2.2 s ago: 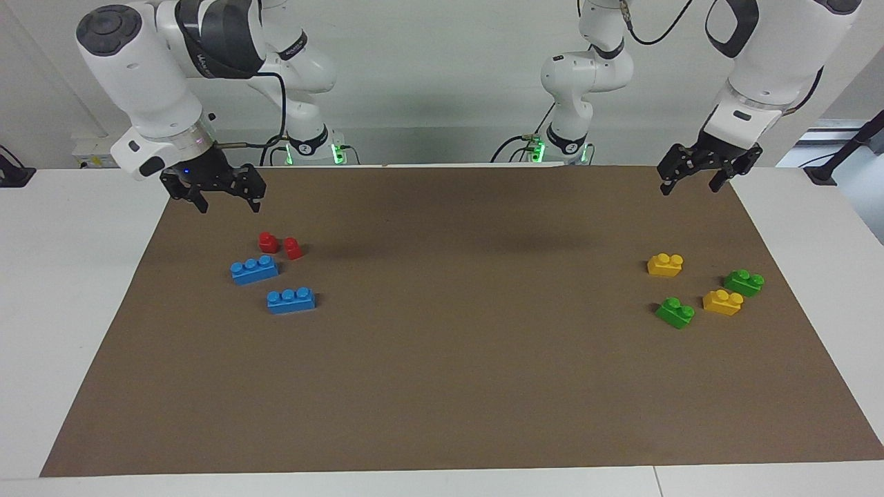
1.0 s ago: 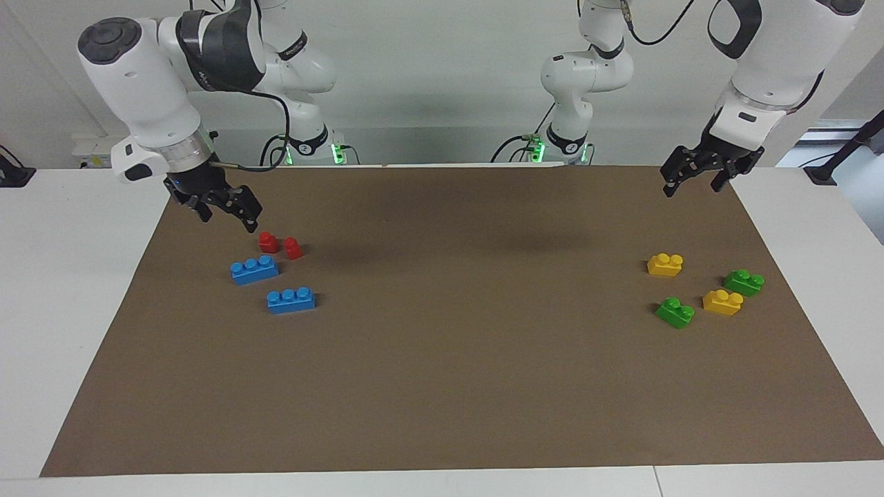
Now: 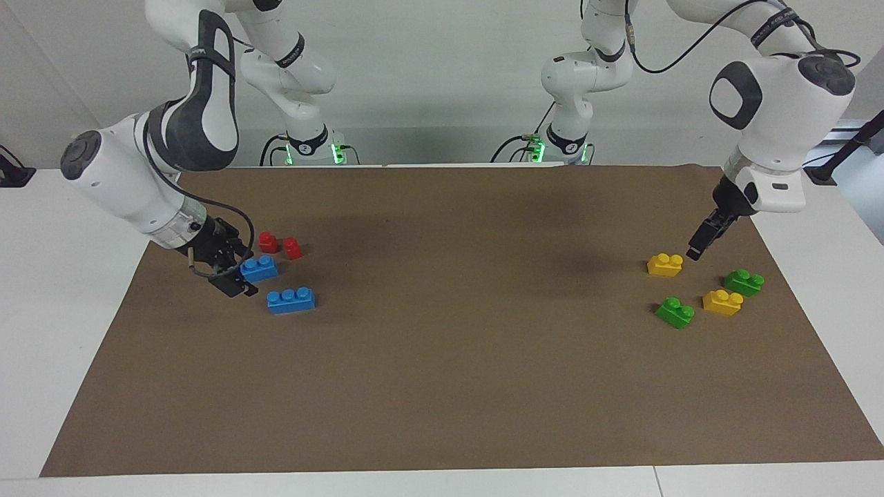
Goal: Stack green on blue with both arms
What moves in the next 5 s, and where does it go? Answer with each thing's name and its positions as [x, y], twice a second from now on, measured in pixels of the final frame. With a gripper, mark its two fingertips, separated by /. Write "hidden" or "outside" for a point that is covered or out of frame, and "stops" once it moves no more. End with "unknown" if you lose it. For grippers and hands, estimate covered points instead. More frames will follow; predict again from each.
blue three-stud brick: [290, 300] [290, 300] [290, 300] [290, 300] [290, 299] [329, 291] [394, 279] [459, 267] [476, 269] stops
green two-stud brick: [674, 312] [674, 312] [674, 312] [674, 312] [674, 312] [674, 311] [674, 311] [670, 305] [636, 280] [556, 264] [502, 258]
robot's left gripper: [696, 256]/[718, 234] [703, 297]/[715, 270] [696, 323]/[707, 295] [697, 334]/[706, 305] [687, 333]/[697, 305] [682, 332]/[692, 304] [679, 327]/[683, 316] [683, 325]/[686, 314] [649, 290]/[647, 277] [569, 277]/[566, 264] [509, 271]/[506, 260]
robot's right gripper: [251, 259]/[255, 292] [268, 272]/[270, 306] [273, 280]/[275, 313] [277, 283]/[278, 315] [283, 293]/[283, 311] [291, 295]/[291, 307] [392, 276]/[394, 289] [449, 263]/[451, 275] [467, 264]/[467, 276] [464, 270]/[464, 281] [465, 272]/[465, 283]

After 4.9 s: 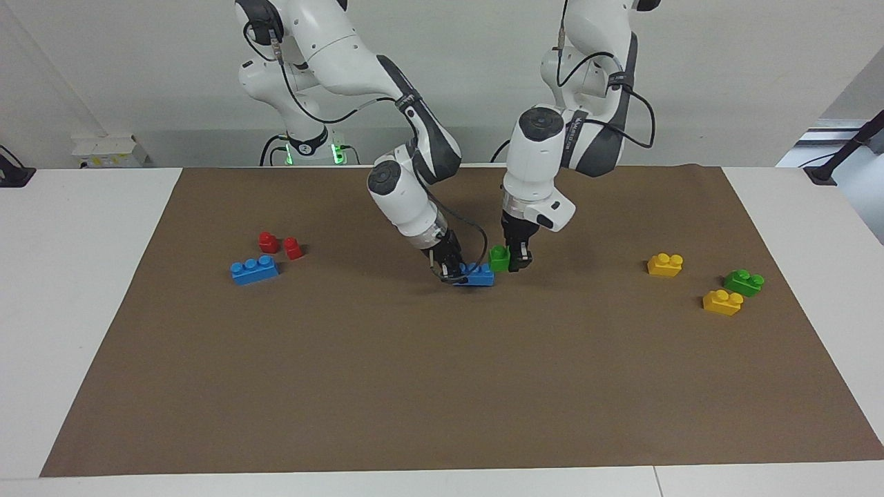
green two-stud brick: [504, 258] [482, 257] [478, 262] [477, 265] stops
robot's left gripper: [512, 271]/[509, 260] [492, 268]/[489, 258] [488, 275]/[485, 265] [486, 278]/[484, 268] [487, 283]/[485, 272] [497, 293]/[493, 265] [528, 287]/[522, 259] [576, 288]/[570, 258] [621, 291]/[628, 261] [647, 275]/[675, 253] [661, 242]/[703, 232]
robot's right gripper: [465, 271]/[466, 282] [463, 272]/[463, 283] [463, 272]/[463, 283] [462, 273]/[462, 284] [459, 269]/[459, 290] [445, 269]/[442, 301] [374, 277]/[380, 309] [277, 251]/[308, 267] [221, 212]/[269, 211] stops

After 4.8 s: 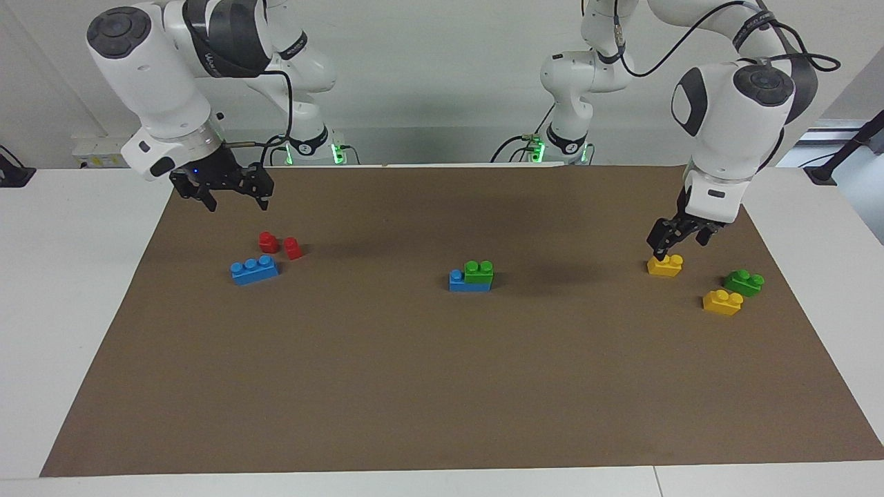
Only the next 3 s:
robot's left gripper: [662, 257]/[701, 242] [656, 210]/[700, 205] [651, 198]/[696, 194] stops

